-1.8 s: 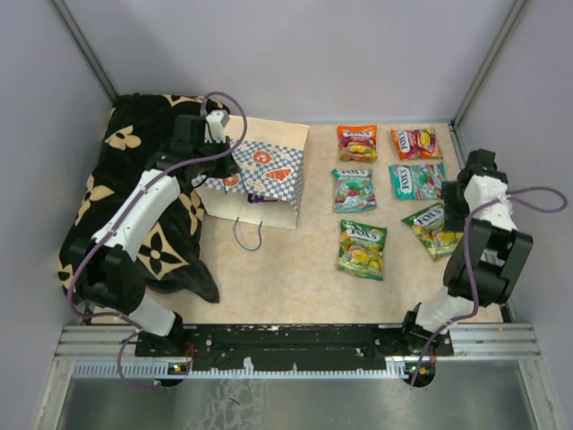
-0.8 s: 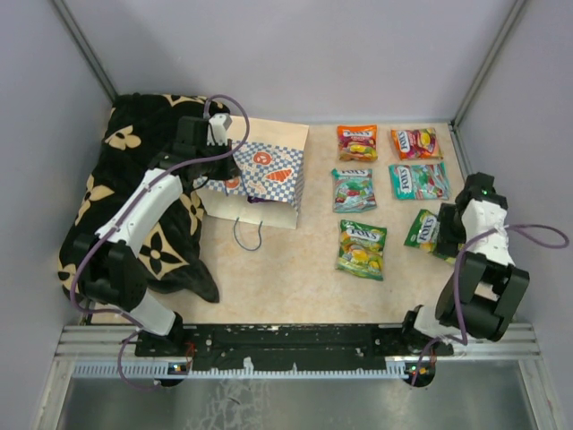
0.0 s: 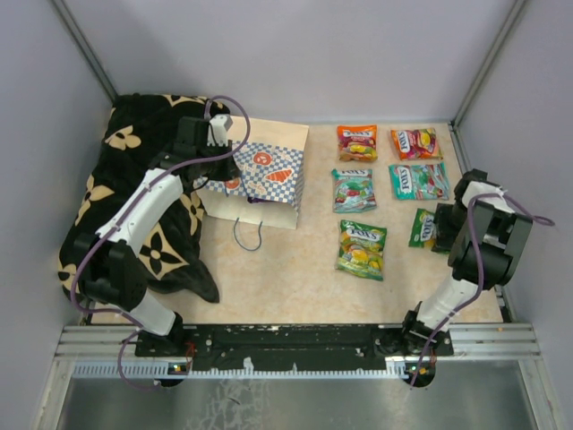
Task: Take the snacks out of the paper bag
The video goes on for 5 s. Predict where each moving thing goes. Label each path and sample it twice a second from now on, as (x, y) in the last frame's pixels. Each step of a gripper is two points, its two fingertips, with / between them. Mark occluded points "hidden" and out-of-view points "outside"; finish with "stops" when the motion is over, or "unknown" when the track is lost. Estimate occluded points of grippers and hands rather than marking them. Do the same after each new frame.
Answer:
checkered paper bag: (253, 173) (253, 173) (253, 173) (253, 173) (253, 173) (253, 173) (253, 173) (254, 173) (256, 173) (263, 176) (266, 179)
green candy packet: (442, 232) (438, 244) (434, 256) stops
teal candy packet: (419, 181) (419, 181) (419, 181) (419, 181) (419, 181) (420, 182) (424, 186) (430, 196) stops
purple candy packet: (269, 186) (269, 186) (269, 186) (269, 186) (269, 186) (269, 186) (269, 186) (270, 186) (270, 186) (279, 187) (284, 188)
robot's left gripper: (241, 174)/(241, 174) (241, 175)/(241, 175) (242, 179)/(242, 179) (242, 179)/(242, 179) (242, 179)/(242, 179) (243, 184)/(243, 184) (243, 183)/(243, 183) (242, 182)/(242, 182) (248, 167)/(248, 167) (278, 166)/(278, 166) (285, 163)/(285, 163)
robot's right gripper: (436, 226)/(435, 252) (427, 232)/(433, 260) (425, 250)/(432, 280) (449, 182)/(456, 214) (422, 167)/(429, 193) (417, 166)/(422, 190) (417, 181)/(423, 206) (426, 192)/(431, 218) (404, 148)/(418, 176) (307, 222)/(319, 236) (294, 201)/(298, 216)

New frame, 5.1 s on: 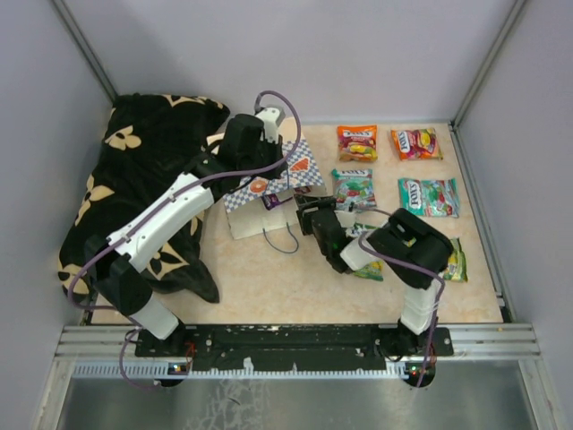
checkered paper bag: (266, 179) (264, 170) (262, 169) (260, 168) (260, 167) (259, 163) (256, 163) (254, 165) (254, 167) (254, 167) (248, 159)
purple candy packet: (285, 188) (278, 181) (275, 183) (276, 220) (302, 263) (268, 278) (256, 293) stops
robot's left gripper: (287, 166)/(287, 166) (289, 169)/(289, 169) (285, 163)/(285, 163) (262, 148)/(262, 148) (261, 149)/(261, 149) (254, 150)/(254, 150) (250, 149)/(250, 149) (250, 157)/(250, 157) stops
robot's right gripper: (296, 195)/(298, 210) (278, 181)/(277, 194) (274, 193)/(274, 194) (277, 210)/(278, 211) (305, 255)/(306, 254) (267, 269)/(267, 269) (239, 312)/(261, 289) (246, 216)/(270, 222) (277, 195)/(279, 213) (267, 172)/(267, 190) (263, 171)/(264, 187)

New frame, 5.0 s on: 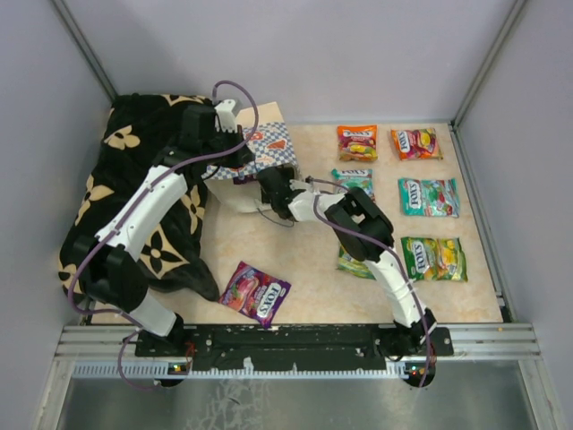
checkered paper bag: (247, 159) (248, 155) (253, 164) (258, 156) (260, 150) (260, 149) (256, 142) (258, 139) (260, 136) stops
purple candy packet: (254, 167) (258, 168) (275, 195) (286, 229) (295, 260) (286, 273) stops
robot's left gripper: (255, 158)/(255, 158) (255, 160)/(255, 160) (257, 154)/(257, 154) (258, 136)/(258, 136) (260, 112)/(260, 112) (258, 107)/(258, 107) (251, 78)/(251, 78) (251, 61)/(251, 61) (260, 68)/(260, 68) (242, 49)/(268, 67) (180, 39)/(221, 57)
robot's right gripper: (263, 171)/(264, 186) (259, 174)/(259, 175) (276, 191)/(276, 192) (288, 188)/(288, 188) (296, 250)/(296, 250) (268, 289)/(286, 265) (303, 168)/(337, 164) (282, 168)/(310, 160) (288, 169)/(318, 157) (282, 236)/(310, 227) (245, 203)/(272, 199)

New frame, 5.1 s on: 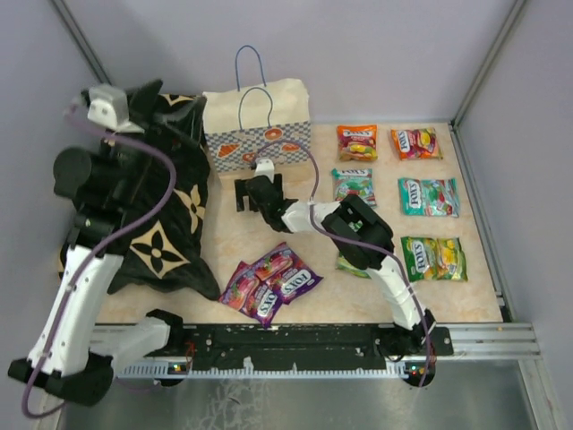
checkered paper bag: (258, 133) (255, 119) (256, 112) stops
purple candy packet: (286, 273) (286, 273) (286, 273) (286, 273) (286, 274) (286, 276) (277, 248) (267, 212) (263, 195) stops
robot's left gripper: (166, 82)/(205, 95) (217, 232)/(241, 228) (241, 258)/(261, 254) (263, 248)/(272, 248) (273, 249)/(278, 250) (273, 252)/(279, 252) (271, 247)/(271, 247) (251, 195)/(251, 195) (244, 180)/(244, 180) (225, 187)/(244, 177) (227, 234)/(246, 228)
robot's right gripper: (240, 198)/(267, 194) (234, 176)/(260, 173) (236, 168)/(260, 164) (289, 211)/(307, 207) (316, 280)/(329, 288) (313, 291)/(315, 293) (297, 259)/(298, 259) (288, 195)/(288, 195) (292, 178)/(295, 179) (294, 203)/(310, 206) (276, 282)/(291, 275)

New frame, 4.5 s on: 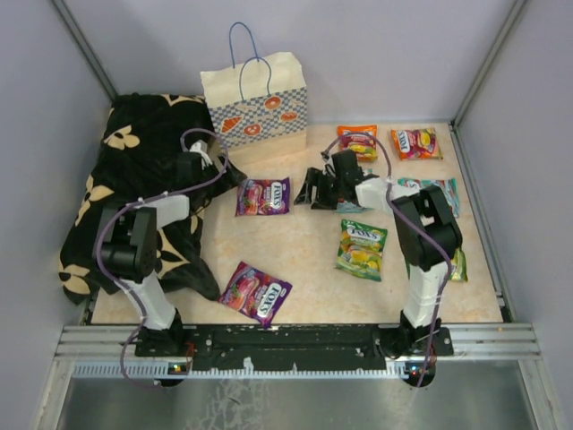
purple candy packet: (255, 294) (255, 294) (254, 297) (254, 292) (258, 271) (267, 257) (276, 243) stops
purple candy packet: (263, 196) (263, 196) (263, 196) (263, 196) (263, 196) (263, 196) (263, 196) (263, 196) (262, 196) (263, 195) (274, 191)
robot's left gripper: (225, 187)/(244, 176) (228, 236)/(247, 230) (240, 272)/(262, 273) (239, 269)/(261, 267) (252, 239)/(273, 235) (247, 226)/(266, 220) (251, 244)/(264, 240) (230, 225)/(253, 219) (222, 204)/(241, 199) (233, 204)/(244, 202) (248, 204)/(257, 202)
robot's right gripper: (294, 204)/(310, 207) (276, 283)/(291, 276) (273, 304)/(289, 296) (264, 296)/(280, 288) (278, 261)/(296, 256) (286, 230)/(306, 226) (284, 222)/(302, 217) (281, 204)/(298, 200) (284, 190)/(294, 191) (284, 198)/(284, 198) (297, 189)/(297, 189)

